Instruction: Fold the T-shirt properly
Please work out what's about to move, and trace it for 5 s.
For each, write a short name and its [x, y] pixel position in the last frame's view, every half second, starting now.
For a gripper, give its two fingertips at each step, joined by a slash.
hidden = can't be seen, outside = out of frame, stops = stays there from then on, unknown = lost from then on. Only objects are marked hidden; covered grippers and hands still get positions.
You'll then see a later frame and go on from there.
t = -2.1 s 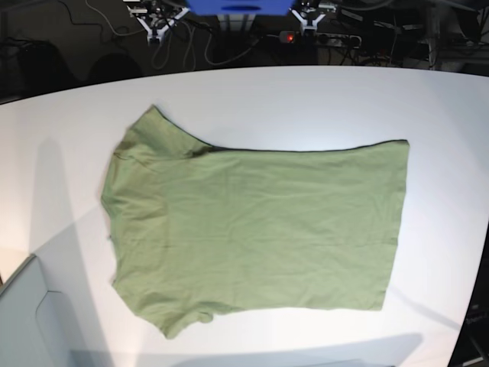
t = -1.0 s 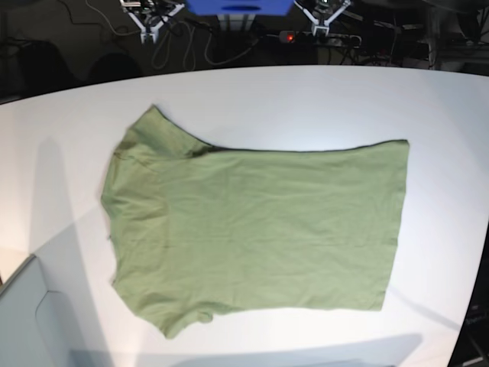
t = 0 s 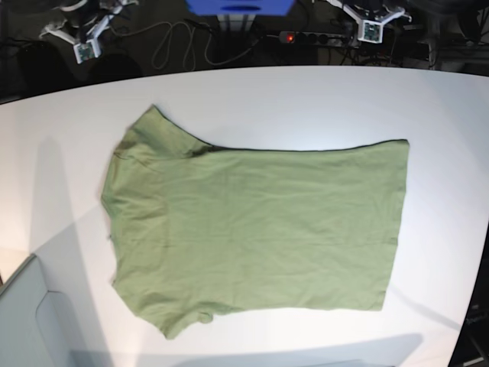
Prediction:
green T-shirt: [249, 227] [249, 227] [249, 227] [249, 227] [250, 226] [251, 226] [251, 226] [244, 216] [245, 206] [243, 201] [243, 206]
robot's left gripper: [360, 41]/[360, 41] [426, 98]/[406, 101] [436, 139]/[421, 148] [419, 144]/[405, 153] [412, 141]/[411, 142] [412, 141]/[411, 142] [411, 141]/[411, 141] [411, 138]/[410, 139] [412, 125]/[411, 126] [412, 118]/[411, 118] [417, 148]/[416, 148]
robot's right gripper: [91, 53]/[91, 53] [85, 86]/[65, 89] [117, 104]/[94, 110] [116, 107]/[93, 112] [125, 124]/[101, 129] [150, 136]/[128, 141] [144, 130]/[130, 134] [129, 136]/[128, 136] [116, 134]/[115, 134] [106, 127]/[104, 127] [107, 170]/[106, 170]

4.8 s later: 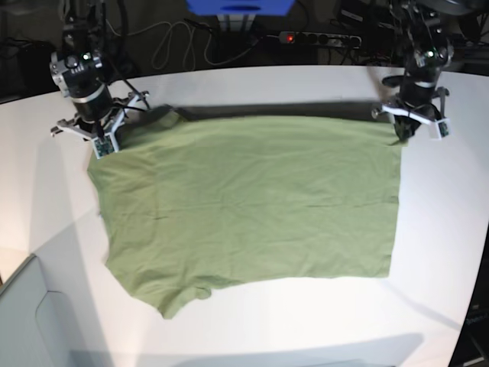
green T-shirt: [242, 200] [243, 215] [244, 217] [244, 218] [244, 220] stops
robot's left gripper: [415, 135]/[414, 135] [418, 164]/[417, 165] [419, 173]/[417, 173] [415, 182]/[414, 183] [414, 184]/[413, 185] [416, 196]/[415, 196] [415, 195]/[414, 196] [421, 192]/[409, 200] [421, 181]/[408, 190] [422, 162]/[410, 172] [414, 167]/[413, 167]
robot's right gripper: [108, 154]/[107, 154] [107, 180]/[106, 180] [111, 202]/[109, 202] [126, 212]/[124, 212] [125, 214]/[124, 214] [121, 220]/[119, 220] [122, 220]/[121, 221] [132, 215]/[124, 218] [125, 215]/[101, 223] [105, 196]/[81, 202] [104, 176]/[82, 180]

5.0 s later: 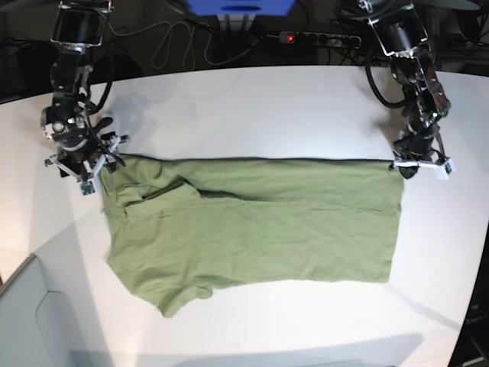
green T-shirt: [244, 223] [242, 216] [238, 231] [239, 222] [241, 186] [238, 171] [237, 163] stops
robot's left gripper: [414, 167]/[413, 167] [417, 169]/[416, 170] [423, 201]/[422, 201] [424, 187]/[424, 187] [420, 138]/[419, 138] [419, 115]/[419, 116] [416, 104]/[415, 104] [423, 96]/[410, 103] [457, 145]/[441, 154] [433, 207]/[414, 217] [414, 214]/[395, 224]
robot's right gripper: [104, 176]/[82, 180] [96, 175]/[94, 176] [78, 223]/[77, 223] [82, 203]/[80, 203] [89, 144]/[88, 145] [83, 120]/[82, 121] [79, 123]/[78, 123] [91, 118]/[66, 131] [98, 193]/[69, 204] [143, 268]/[119, 272] [141, 258]/[117, 262]

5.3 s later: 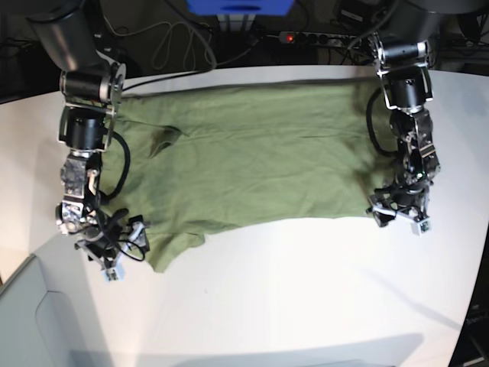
robot's left gripper: [409, 211]/[391, 220] [399, 215]/[398, 215] [398, 215]/[398, 215] [398, 215]/[397, 215] [398, 214]/[397, 215] [397, 214]/[397, 215] [393, 206]/[393, 207] [396, 213]/[395, 213] [393, 207]/[392, 207] stops
robot's right gripper: [138, 256]/[114, 260] [140, 278]/[116, 282] [143, 273]/[120, 274] [159, 273]/[135, 275] [156, 263]/[145, 263] [148, 271]/[147, 271] [135, 249]/[134, 250] [124, 232]/[122, 232] [134, 242]/[133, 242] [158, 282]/[131, 283] [151, 272]/[140, 272]

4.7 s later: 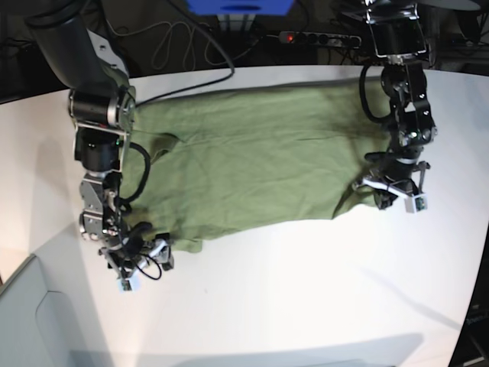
robot's right gripper: [160, 273]/[134, 273] [147, 264]/[146, 264] [128, 263]/[128, 263] [153, 271]/[125, 273] [146, 266]/[135, 266] [130, 266]/[130, 266] [124, 242]/[124, 243] [134, 250]/[125, 252] [158, 284]/[131, 286] [148, 263]/[136, 264] [135, 271]/[133, 271]

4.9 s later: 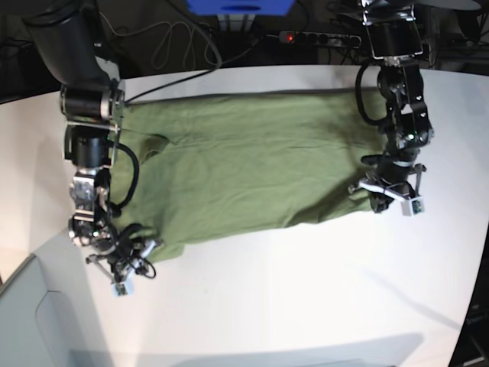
green T-shirt: [228, 167] [228, 164] [228, 160] [228, 150] [228, 149] [228, 154] [227, 154] [227, 150] stops
robot's left gripper: [389, 210]/[388, 210] [391, 214]/[390, 214] [400, 219]/[399, 219] [399, 201]/[398, 202] [398, 200]/[397, 200] [401, 219]/[400, 220] [403, 206]/[402, 206] [399, 192]/[399, 193] [405, 190]/[393, 195] [400, 186]/[386, 192] [393, 174]/[378, 179]
robot's right gripper: [137, 277]/[136, 277] [130, 251]/[128, 251] [128, 238]/[127, 239] [119, 224]/[118, 224] [119, 231]/[118, 231] [131, 245]/[129, 246] [133, 220]/[132, 220] [125, 218]/[123, 218] [124, 220]/[123, 220] [125, 220]/[124, 220] [125, 225]/[124, 225]

